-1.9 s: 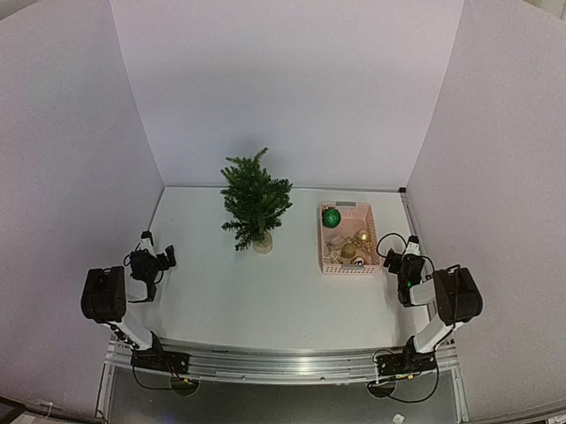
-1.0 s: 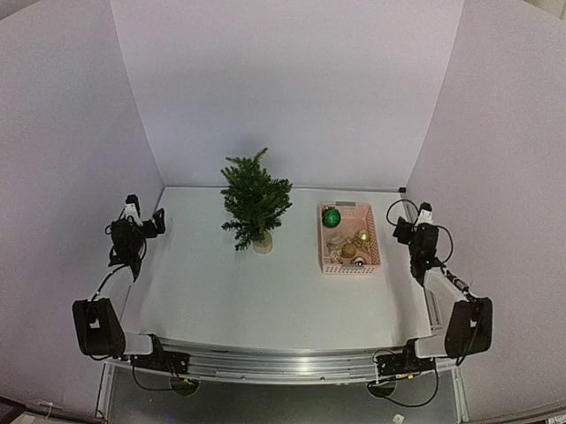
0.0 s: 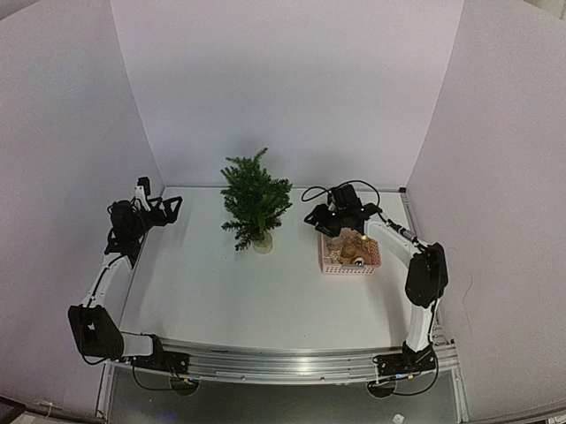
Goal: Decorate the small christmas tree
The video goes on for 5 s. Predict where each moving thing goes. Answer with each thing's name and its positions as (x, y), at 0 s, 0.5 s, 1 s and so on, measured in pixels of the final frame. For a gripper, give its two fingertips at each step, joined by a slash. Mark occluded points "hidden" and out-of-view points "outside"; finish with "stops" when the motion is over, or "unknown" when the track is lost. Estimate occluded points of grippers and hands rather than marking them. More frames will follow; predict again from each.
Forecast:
string lights with clear battery box: (337, 243) (337, 243) (334, 245) (330, 236) (310, 222) (269, 300) (292, 240) (276, 293) (282, 254) (258, 262) (280, 234)
left gripper: (182, 198)/(162, 197) (182, 197)/(163, 197) (182, 197)/(163, 197) (183, 196)/(165, 194) (206, 189)/(195, 177) (272, 219)/(266, 200) (288, 218)/(286, 200) (283, 211)/(282, 205) (272, 197)/(271, 193) (268, 191)/(267, 188) (266, 189)/(266, 187)
right gripper: (304, 221)/(316, 213) (312, 219)/(316, 217) (326, 175)/(329, 173) (334, 135)/(336, 133) (299, 163)/(301, 160) (276, 191)/(277, 189) (265, 194)/(266, 192) (276, 207)/(280, 193) (319, 191)/(322, 185) (314, 189)/(323, 184) (305, 183)/(308, 180)

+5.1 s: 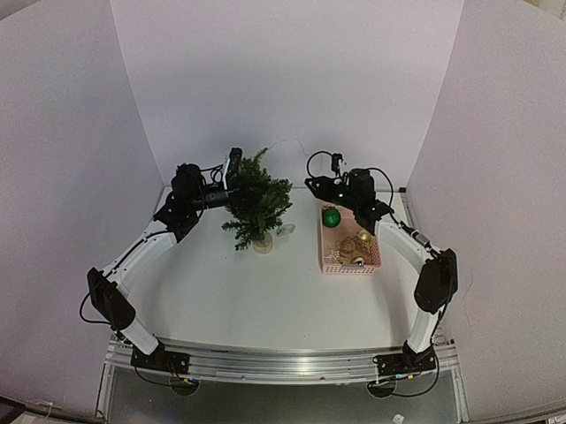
string lights with clear battery box: (285, 229) (252, 260) (248, 259) (246, 256) (248, 269) (242, 263) (241, 261) (237, 263) (234, 260) stops
left gripper: (266, 189)/(265, 186) (260, 188)/(259, 186) (250, 194)/(249, 191) (240, 201)/(239, 198) (233, 198)/(232, 196) (230, 190)/(229, 188) (234, 197)/(233, 195) (230, 199)/(222, 190) (236, 191)/(230, 174) (242, 181)/(237, 165) (246, 166)/(242, 155)
right gripper: (304, 182)/(306, 179) (311, 174)/(312, 171) (317, 156)/(319, 154) (324, 139)/(325, 136) (316, 114)/(317, 112) (288, 135)/(290, 132) (279, 143)/(281, 140) (280, 142)/(282, 139) (278, 140)/(280, 138) (274, 136)/(276, 134) (269, 134)/(271, 131)

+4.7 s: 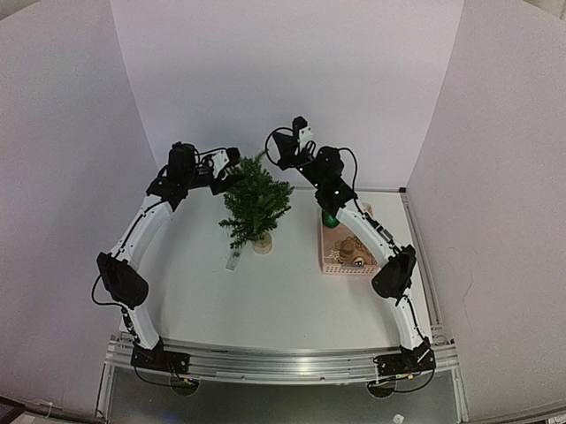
left gripper: (245, 177)/(240, 163) (247, 157)/(243, 148) (248, 138)/(247, 134) (251, 128)/(249, 125) (252, 127)/(248, 121) (253, 135)/(244, 121) (248, 142)/(237, 125) (238, 149)/(227, 131) (236, 179)/(228, 161) (253, 229)/(248, 209) (255, 249)/(253, 228)
right gripper: (272, 134)/(274, 132) (266, 134)/(269, 131) (261, 133)/(263, 131) (264, 131)/(266, 128) (278, 132)/(281, 129) (304, 137)/(306, 135) (316, 154)/(319, 152) (318, 186)/(319, 184) (305, 205)/(305, 203) (288, 203)/(288, 200) (280, 200)/(281, 198)

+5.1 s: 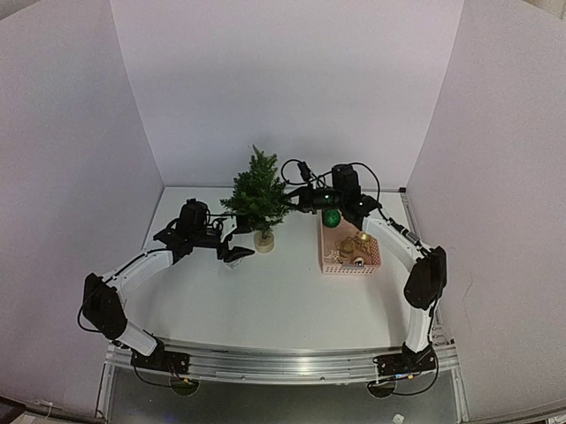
left gripper: (255, 252)/(252, 231) (245, 245)/(243, 226) (241, 242)/(240, 228) (239, 234)/(238, 228) (225, 222)/(224, 220) (220, 217)/(219, 214) (227, 212)/(226, 209) (229, 213)/(228, 211) (224, 229)/(215, 212) (222, 258)/(214, 237) (232, 267)/(225, 251)
right gripper: (279, 200)/(279, 197) (281, 203)/(282, 200) (282, 204)/(283, 200) (281, 203)/(282, 200) (285, 199)/(286, 196) (288, 195)/(289, 192) (288, 194)/(289, 192) (289, 193)/(290, 190) (291, 193)/(292, 190) (292, 192)/(293, 189) (296, 194)/(296, 191)

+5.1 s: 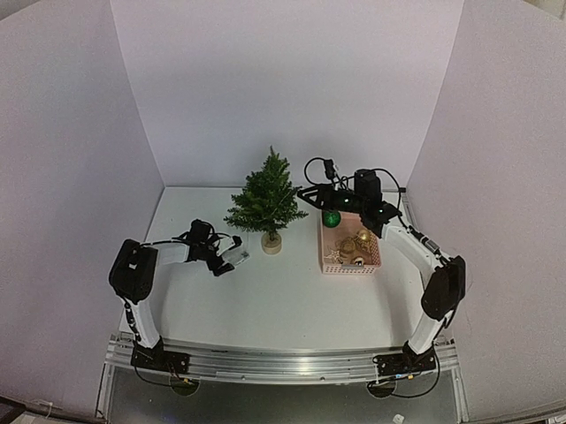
string lights with clear battery box: (239, 257) (240, 256) (237, 254) (233, 252) (234, 252) (235, 252) (241, 257) (249, 263) (251, 259) (256, 267) (258, 271)
left gripper: (234, 268)/(227, 253) (236, 267)/(230, 253) (236, 262)/(232, 253) (229, 258)/(226, 252) (230, 259)/(227, 253) (230, 261)/(228, 255) (236, 267)/(233, 259) (243, 272)/(240, 263) (248, 267)/(244, 258) (250, 271)/(243, 256) (236, 268)/(226, 248)
right gripper: (296, 194)/(297, 192) (299, 195)/(300, 193) (300, 195)/(301, 192) (302, 194)/(303, 192) (303, 195)/(304, 192) (304, 195)/(305, 192) (306, 195)/(307, 192) (307, 194)/(309, 192) (307, 194)/(309, 192) (308, 194)/(310, 190) (335, 198)/(344, 191)

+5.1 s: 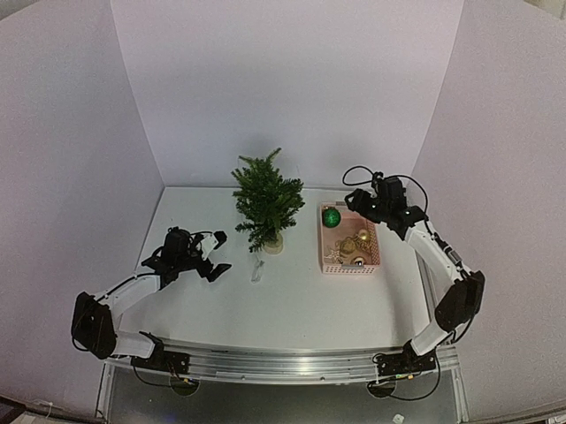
right gripper: (345, 200)/(356, 192) (342, 239)/(353, 236) (341, 245)/(353, 243) (341, 245)/(351, 244) (341, 245)/(349, 244) (344, 242)/(349, 242) (345, 243)/(350, 243) (346, 244)/(351, 244) (345, 245)/(356, 247) (344, 246)/(360, 249) (344, 249)/(361, 253)

